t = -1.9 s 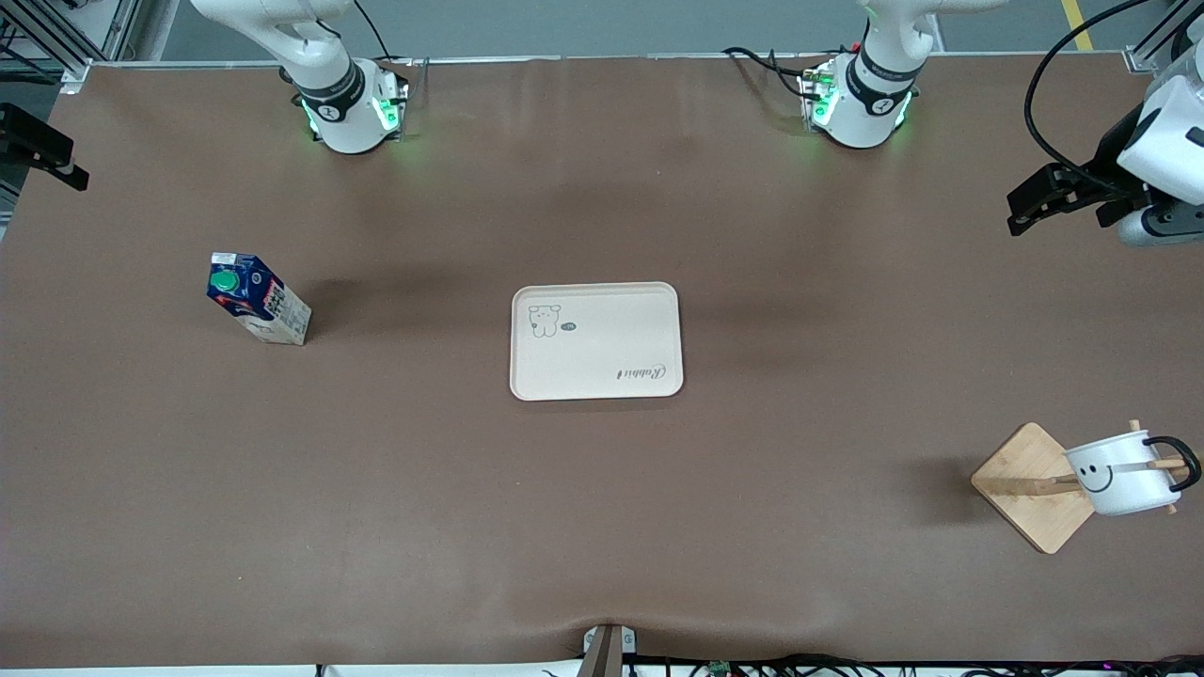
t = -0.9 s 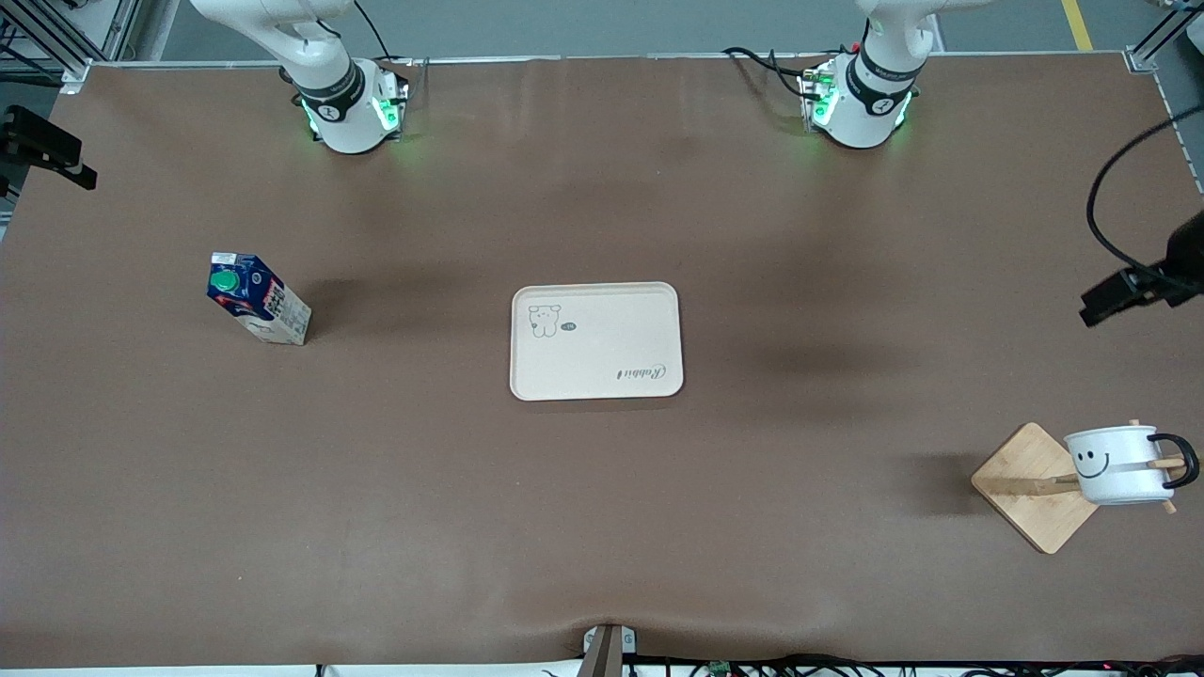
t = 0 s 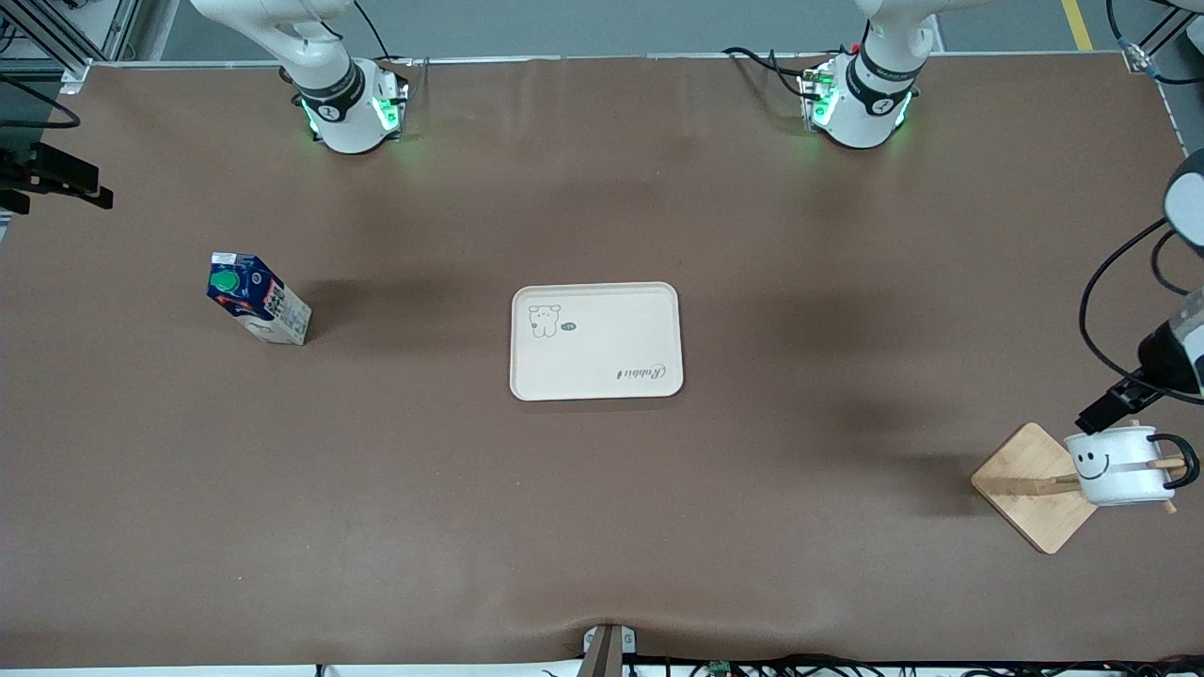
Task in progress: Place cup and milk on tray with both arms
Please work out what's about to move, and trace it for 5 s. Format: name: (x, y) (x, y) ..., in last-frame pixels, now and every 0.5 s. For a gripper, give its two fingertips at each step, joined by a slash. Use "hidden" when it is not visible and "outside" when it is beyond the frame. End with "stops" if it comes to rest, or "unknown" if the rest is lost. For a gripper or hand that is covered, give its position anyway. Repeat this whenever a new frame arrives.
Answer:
white smiley mug: (1123, 464) (1123, 464) (1123, 464) (1127, 464) (1131, 463) (1134, 463) (1142, 466) (1135, 462) (1119, 453) (1104, 444) (1086, 438)
robot's left gripper: (1087, 427)/(1137, 394) (1061, 458)/(1095, 420) (1050, 462)/(1074, 430) (1064, 456)/(1087, 431) (1070, 452)/(1084, 439) (1072, 453)/(1077, 449) (1077, 456)/(1081, 453) (1074, 455)/(1078, 452) (1063, 441)/(1068, 437) (1064, 419)/(1069, 416) (1048, 413)/(1052, 411)

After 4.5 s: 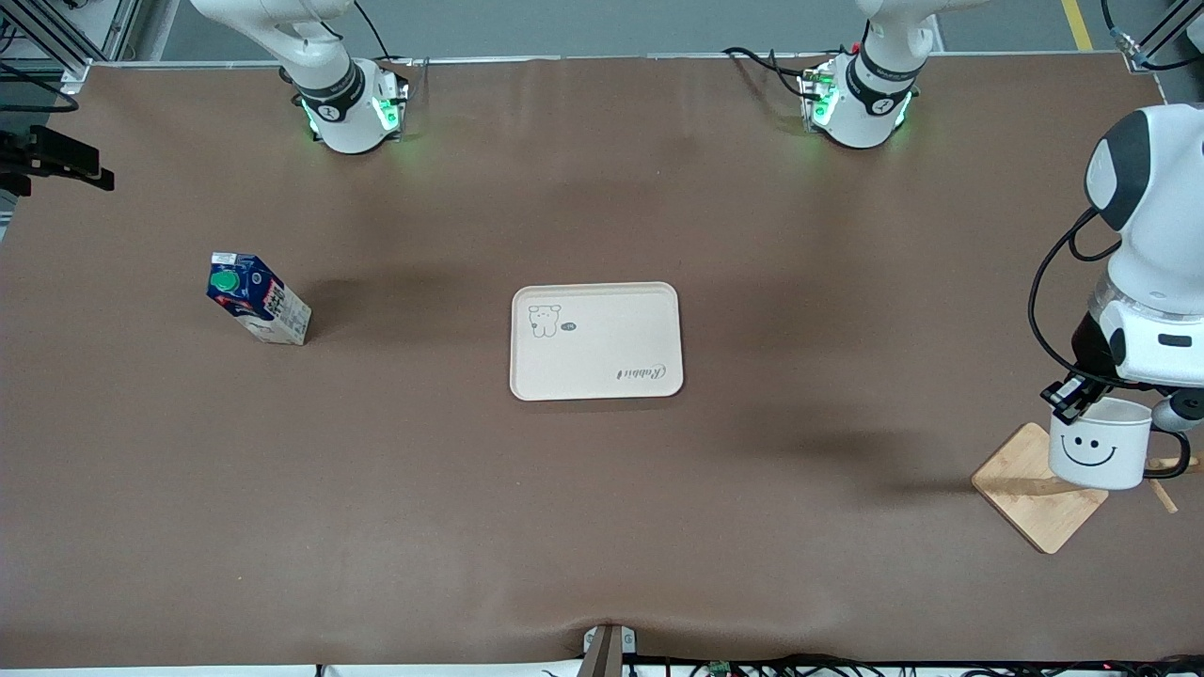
white smiley mug: (1104, 444) (1082, 436) (1035, 412) hidden hidden hidden hidden hidden hidden hidden (655, 305)
robot's left gripper: (1064, 419)/(1069, 416) (1046, 412)/(1050, 409) (980, 382)/(984, 380) (819, 347)/(823, 345) (684, 308)/(687, 306) (611, 306)/(613, 304) (619, 304)/(621, 301) (625, 301)/(627, 298) (630, 306)/(633, 303) (612, 318)/(641, 291) (639, 323)/(682, 283)
robot's right gripper: (33, 188)/(110, 182) (33, 188)/(111, 183) (36, 187)/(113, 182) (39, 187)/(115, 181) (39, 187)/(115, 181) (59, 198)/(132, 193) (83, 214)/(152, 213) (117, 237)/(181, 236) (140, 267)/(199, 267) (165, 275)/(221, 276) (189, 280)/(242, 280)

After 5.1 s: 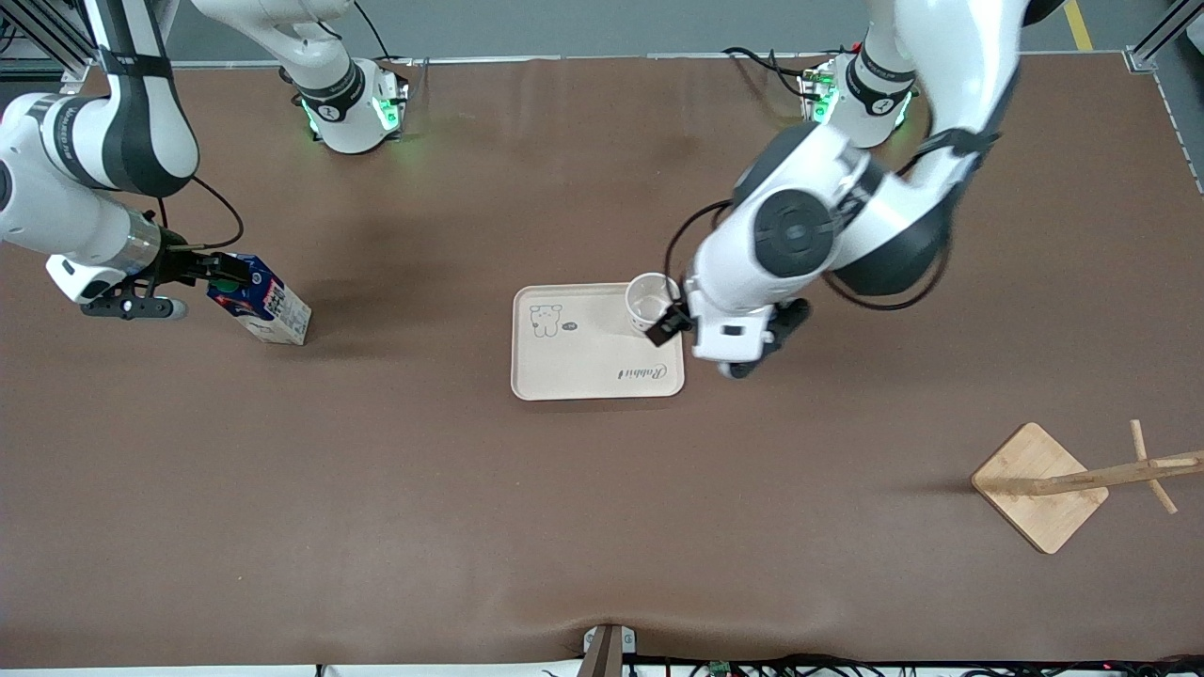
blue and white milk carton: (260, 299) (260, 299) (255, 291) (303, 280) (458, 309) (517, 321) (546, 323) (554, 318) (550, 309) stops
robot's left gripper: (665, 328)/(711, 287) (846, 352)/(907, 319) (1012, 342)/(1083, 320) (1069, 316)/(1149, 299) (1065, 276)/(1153, 260) (1052, 241)/(1141, 228) (1036, 234)/(1121, 222) (1024, 223)/(1107, 212) (1019, 222)/(1101, 211) stops
robot's right gripper: (193, 280)/(246, 281) (208, 276)/(259, 278) (217, 267)/(255, 269) (254, 249)/(295, 251) (426, 281)/(467, 279) (490, 301)/(530, 298) (534, 304)/(571, 303) (531, 297)/(568, 297) (519, 294)/(573, 294) (514, 303)/(571, 303) (443, 298)/(509, 299)

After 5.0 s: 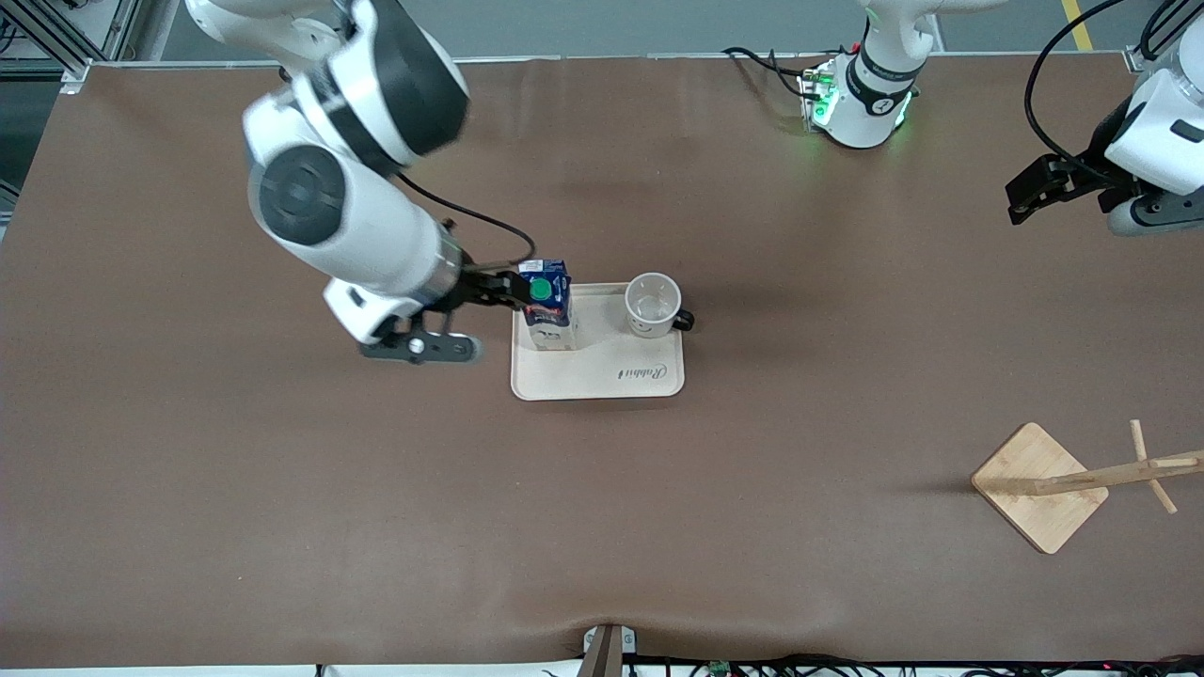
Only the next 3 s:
robot's right gripper: (451, 301)/(517, 303) (296, 260)/(365, 271) (103, 205)/(176, 228) outside/(83, 185) outside/(54, 170) outside/(79, 175) (24, 188)/(103, 189)

